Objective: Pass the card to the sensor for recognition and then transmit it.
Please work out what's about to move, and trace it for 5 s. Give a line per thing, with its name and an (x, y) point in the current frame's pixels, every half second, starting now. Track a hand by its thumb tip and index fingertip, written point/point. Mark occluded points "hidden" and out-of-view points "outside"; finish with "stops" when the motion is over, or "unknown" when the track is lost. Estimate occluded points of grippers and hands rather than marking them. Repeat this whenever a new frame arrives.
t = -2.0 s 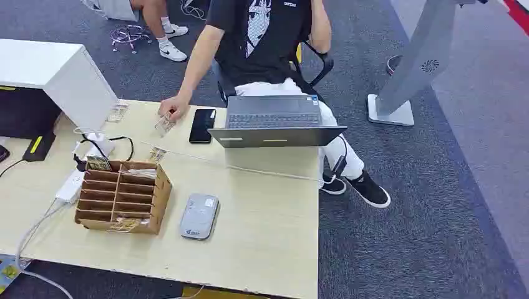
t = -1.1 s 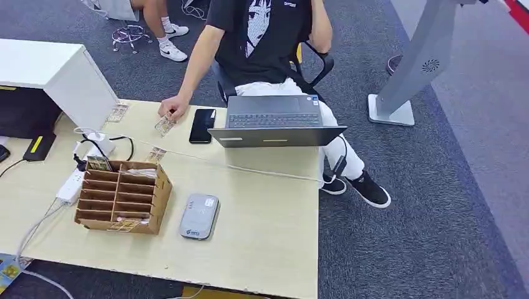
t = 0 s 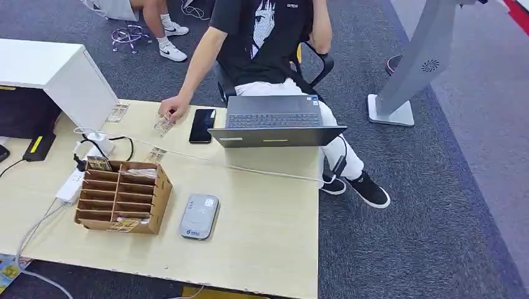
pale printed card: (164, 126) (170, 124) (172, 122) (174, 120) hidden (174, 124) (168, 126) (165, 126) (163, 123) (171, 127) (140, 108)
robot hand: outside outside outside outside outside outside outside outside (18, 263)/(0, 293) (26, 217)/(0, 244) (62, 160)/(3, 146)
human hand on the left: (172, 120)/(164, 116) (176, 118)/(168, 116) (178, 116)/(169, 114) (180, 115)/(171, 113) (178, 115)/(169, 113) (174, 115)/(166, 116) (169, 117)/(159, 122) (167, 117)/(157, 123) (164, 116)/(155, 121) (171, 122)/(164, 123) (135, 100)/(138, 108)
human hand on the right: outside (307, 3)/(298, 8) (270, 84)/(274, 91) (238, 77)/(239, 83) (161, 127)/(156, 134) (176, 89)/(174, 97) (213, 0)/(207, 10) (238, 0)/(225, 9) (269, 47)/(266, 58) (305, 88)/(312, 91) (306, 88)/(315, 92)

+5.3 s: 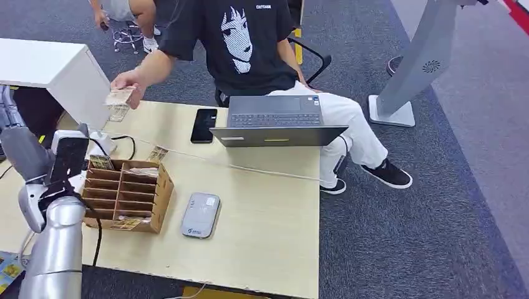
pale printed card: (121, 96) (102, 115) (76, 123) (68, 128) (103, 135) (162, 154) (188, 182) (186, 205) (177, 208) (179, 209) (181, 210)
robot hand: (83, 126)/(5, 88) (81, 135)/(16, 86) (74, 128)/(56, 111) (71, 127)/(66, 120) (105, 133)/(102, 126) (164, 153)/(164, 146) (189, 181)/(190, 173) (186, 204)/(188, 196) (179, 208)/(181, 200) (183, 207)/(186, 199) (187, 206)/(192, 198)
human hand on the left: (113, 87)/(122, 99) (99, 103)/(109, 109) (85, 115)/(93, 115) (100, 110)/(106, 119) (178, 110)/(174, 114) (196, 110)/(190, 112) (192, 110)/(185, 113) (189, 110)/(182, 113) (194, 110)/(188, 111) (191, 109)/(184, 111) (187, 109)/(181, 111)
human hand on the right: (307, 88)/(317, 93) (308, 88)/(319, 93) (309, 88)/(320, 93) (309, 88)/(320, 93) (312, 88)/(323, 91) (315, 92)/(327, 95) (319, 98)/(331, 102) (321, 99)/(332, 103) (317, 90)/(328, 93) (320, 96)/(330, 100) (322, 102)/(333, 107)

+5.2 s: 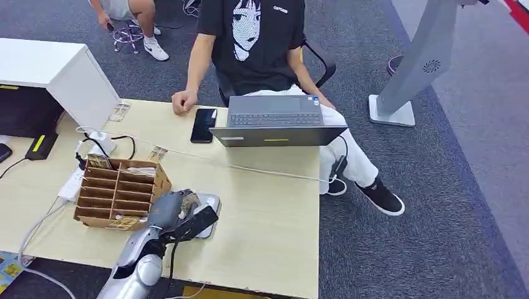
pale printed card: (182, 211) (161, 185) (140, 160) (81, 162) (47, 171) (65, 163) (153, 126) (155, 138) (157, 148) stops
black smartphone: (204, 126) (204, 126) (204, 126) (204, 126) (204, 126) (204, 126) (204, 125) (204, 125) (208, 115) (242, 81) (311, 93)
robot hand: (189, 206)/(194, 198) (166, 184)/(169, 176) (142, 161)/(143, 155) (87, 163)/(84, 156) (56, 172)/(51, 165) (56, 173)/(40, 162) (71, 174)/(6, 142) (81, 161)/(25, 113) (89, 150)/(40, 88) (81, 155)/(46, 92) (62, 186)/(77, 125)
human hand on the left: (186, 109)/(179, 111) (170, 102)/(165, 110) (154, 95)/(152, 108) (84, 123)/(81, 141) (53, 153)/(48, 163) (70, 153)/(74, 160) (151, 116)/(146, 126) (172, 116)/(172, 124) (197, 106)/(198, 115) (237, 68)/(227, 87) (273, 89)/(266, 94)
human hand on the right: (323, 104)/(334, 110) (323, 101)/(334, 107) (322, 99)/(334, 104) (320, 91)/(331, 94) (318, 85)/(328, 86) (318, 85)/(329, 86) (318, 87)/(328, 89) (320, 94)/(331, 98) (314, 95)/(322, 100) (292, 76)/(284, 83) (318, 81)/(303, 89)

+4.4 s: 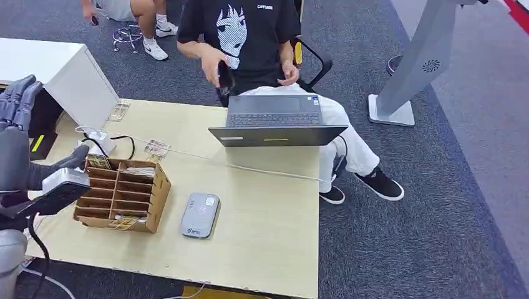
black smartphone: (225, 78) (311, 92) (313, 99) (321, 103) (315, 101) (315, 102) (315, 105) (314, 107) hidden hidden hidden
robot hand: (86, 147)/(39, 83) (62, 187)/(76, 125) (63, 185)/(79, 127) (100, 200)/(104, 150) (117, 206)/(119, 159) (120, 202)/(124, 156) (124, 198)/(127, 154) (129, 196)/(131, 154) (133, 196)/(135, 150) (137, 195)/(140, 146) (119, 190)/(125, 141)
human hand on the left: (229, 63)/(217, 85) (271, 88)/(264, 94) (282, 90)/(275, 96) (286, 90)/(282, 96) (286, 83)/(281, 89) (288, 87)/(283, 92) (290, 90)/(285, 95) (292, 88)/(287, 93) (292, 91)/(287, 95) (292, 93)/(287, 97) (256, 88)/(249, 92)
human hand on the right: (286, 75)/(279, 82) (317, 78)/(303, 87) (318, 92)/(307, 96) (322, 95)/(311, 99) (318, 94)/(308, 99) (319, 95)/(310, 100) (322, 96)/(313, 101) (320, 96)/(312, 102) (317, 95)/(310, 102) stops

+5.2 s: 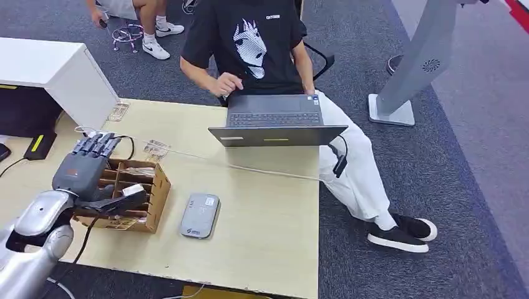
robot hand: (112, 188)/(119, 139) (127, 173)/(125, 125) (140, 173)/(133, 125) (136, 175)/(132, 126) (131, 176)/(130, 127) (133, 176)/(133, 129) (136, 176)/(137, 130) (136, 177)/(138, 134) (130, 172)/(138, 141) (125, 168)/(134, 148) (116, 157)/(121, 148)
human hand on the left: (241, 86)/(234, 89) (217, 99)/(212, 105) (219, 100)/(213, 106) (219, 100)/(213, 106) (219, 101)/(213, 106) (219, 101)/(212, 107) (219, 101)/(212, 107) (219, 101)/(212, 107) (219, 101)/(212, 107) (219, 101)/(212, 107) (207, 98)/(200, 105)

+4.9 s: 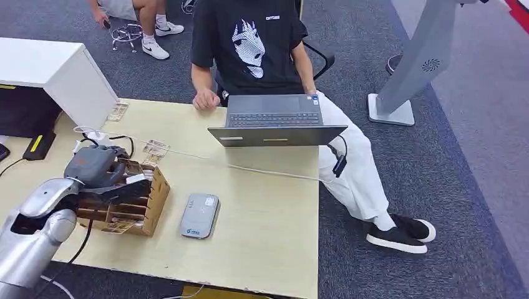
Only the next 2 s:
dark printed card: (106, 164) (95, 129) (84, 95) (78, 85) (76, 88)
robot hand: (122, 164)/(126, 155) (94, 129)/(100, 121) (67, 93)/(73, 87) (59, 85)/(64, 79) (62, 91)/(66, 84)
human hand on the left: (219, 101)/(212, 107) (157, 85)/(150, 101) (95, 69)/(88, 96) (70, 74)/(68, 93) (70, 84)/(72, 93)

